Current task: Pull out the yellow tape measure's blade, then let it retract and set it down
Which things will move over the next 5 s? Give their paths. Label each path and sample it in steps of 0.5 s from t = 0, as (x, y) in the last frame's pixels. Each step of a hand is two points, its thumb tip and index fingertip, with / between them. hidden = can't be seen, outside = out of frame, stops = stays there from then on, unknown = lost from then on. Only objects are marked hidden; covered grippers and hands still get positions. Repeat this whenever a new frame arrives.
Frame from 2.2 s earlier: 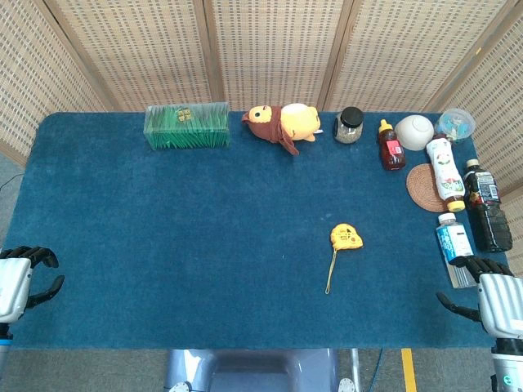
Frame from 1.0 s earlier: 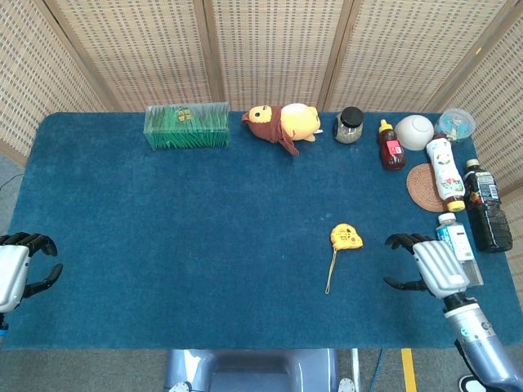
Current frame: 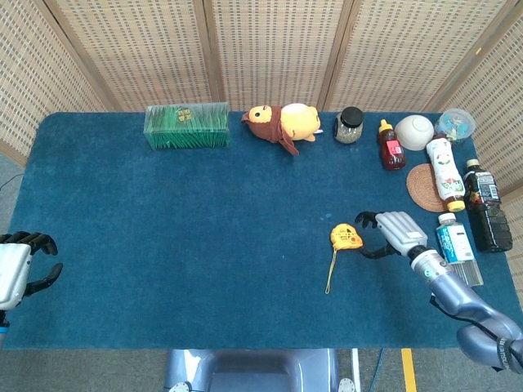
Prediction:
left robot hand: (61, 264)/(56, 254) (62, 264)/(57, 254) (62, 265)/(57, 255) (64, 265)/(58, 256) (65, 266)/(59, 256) (62, 267)/(57, 257) (59, 269)/(54, 259) (56, 271)/(50, 261) (52, 273)/(46, 263) (52, 273)/(46, 264) (58, 272)/(53, 263)
right robot hand: (360, 251)/(355, 221) (360, 249)/(357, 221) (362, 255)/(360, 227) (366, 261)/(364, 234) (361, 269)/(359, 241) (349, 278)/(346, 248) (329, 282)/(324, 252) (308, 281)/(300, 251) (298, 274)/(291, 245) (304, 263)/(298, 235) (324, 254)/(320, 227)

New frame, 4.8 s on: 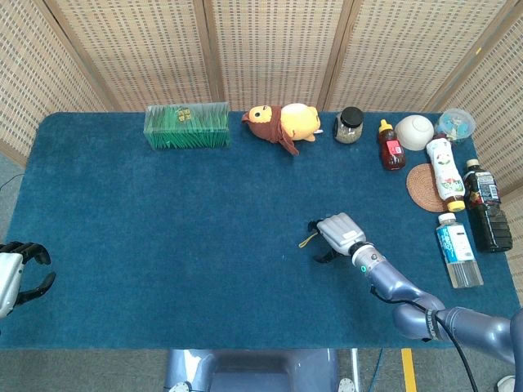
yellow tape measure: (342, 235) (356, 240) (360, 240) (361, 240) (361, 240) (361, 240) (362, 240) (359, 240) (356, 240) (351, 242) (338, 248)
left robot hand: (55, 273)/(49, 264) (63, 272)/(58, 262) (67, 271)/(62, 261) (68, 270)/(63, 260) (69, 269)/(64, 260) (70, 270)/(65, 260) (69, 271)/(64, 261) (68, 271)/(63, 261) (69, 271)/(64, 261) (87, 267)/(83, 257) (134, 258)/(132, 247)
right robot hand: (315, 258)/(309, 229) (338, 248)/(337, 222) (350, 246)/(351, 219) (356, 251)/(356, 218) (361, 254)/(362, 221) (364, 256)/(364, 222) (362, 256)/(364, 225) (357, 256)/(359, 225) (353, 256)/(355, 226) (345, 258)/(349, 227) (335, 266)/(337, 232)

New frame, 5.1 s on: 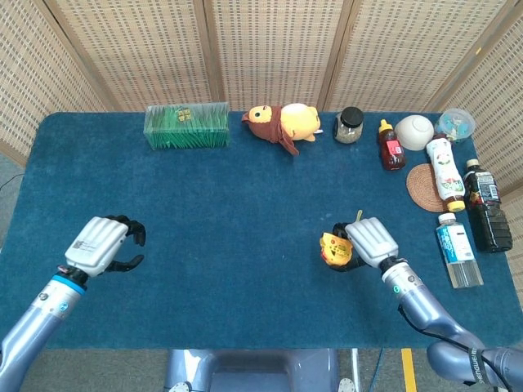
yellow tape measure: (336, 249) (320, 257) (311, 264) (309, 265) (302, 268) (302, 265) (302, 264) (298, 266) stops
left robot hand: (143, 256)/(142, 245) (201, 257)/(203, 246) (235, 254)/(238, 243) (250, 253)/(254, 243) (266, 258)/(265, 247) (276, 257)/(269, 249) (272, 255)/(269, 246) (273, 254)/(272, 244) (277, 255)/(275, 245) (282, 254)/(282, 248) (281, 257)/(282, 252)
right robot hand: (333, 267)/(335, 233) (316, 276)/(319, 240) (308, 283)/(311, 246) (305, 286)/(307, 247) (300, 288)/(300, 249) (298, 286)/(299, 247) (298, 284)/(300, 245) (295, 286)/(296, 247) stops

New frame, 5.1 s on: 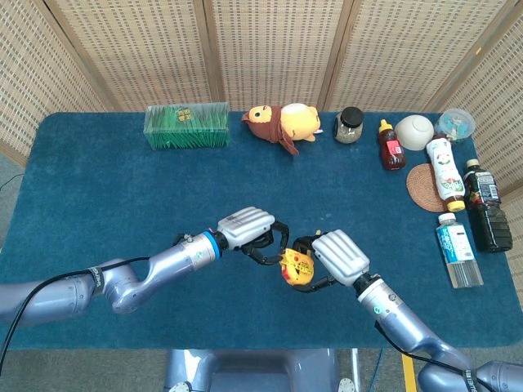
yellow tape measure: (297, 267) (297, 267) (301, 267) (312, 266) (326, 265) (341, 264) (354, 262) (355, 262) (350, 264) (338, 263) (330, 262)
left robot hand: (281, 258)/(282, 252) (278, 256)/(277, 251) (271, 255)/(271, 250) (254, 253)/(254, 248) (227, 252)/(226, 247) (199, 250)/(198, 246) (171, 253)/(168, 249) (164, 254)/(161, 249) (176, 254)/(174, 249) (213, 254)/(211, 250) (241, 256)/(242, 245)
right robot hand: (294, 287)/(295, 247) (294, 287)/(296, 247) (298, 287)/(300, 247) (310, 285)/(311, 246) (323, 283)/(324, 246) (338, 283)/(338, 246) (350, 280)/(351, 244) (351, 280)/(353, 244) (347, 281)/(348, 245) (335, 281)/(336, 245) (327, 280)/(328, 244)

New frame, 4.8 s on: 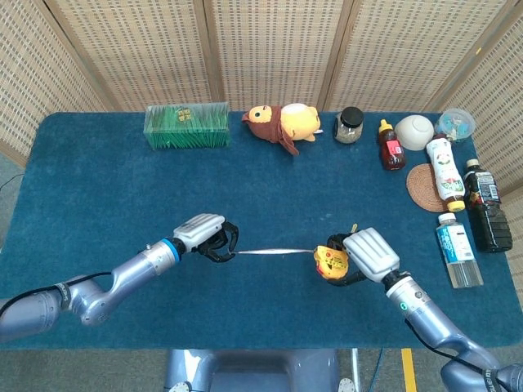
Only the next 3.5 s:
yellow tape measure: (332, 262) (330, 261) (339, 258) (350, 256) stops
left robot hand: (234, 255)/(231, 251) (244, 256)/(250, 239) (220, 247)/(232, 223) (172, 234)/(181, 207) (132, 238)/(139, 210) (113, 242)/(118, 217) (70, 254)/(67, 241) (47, 272)/(41, 264)
right robot hand: (328, 281)/(329, 244) (327, 279)/(328, 243) (335, 276)/(337, 240) (346, 273)/(348, 239) (355, 270)/(355, 237) (361, 264)/(361, 232) (399, 256)/(410, 237) (444, 267)/(463, 257)

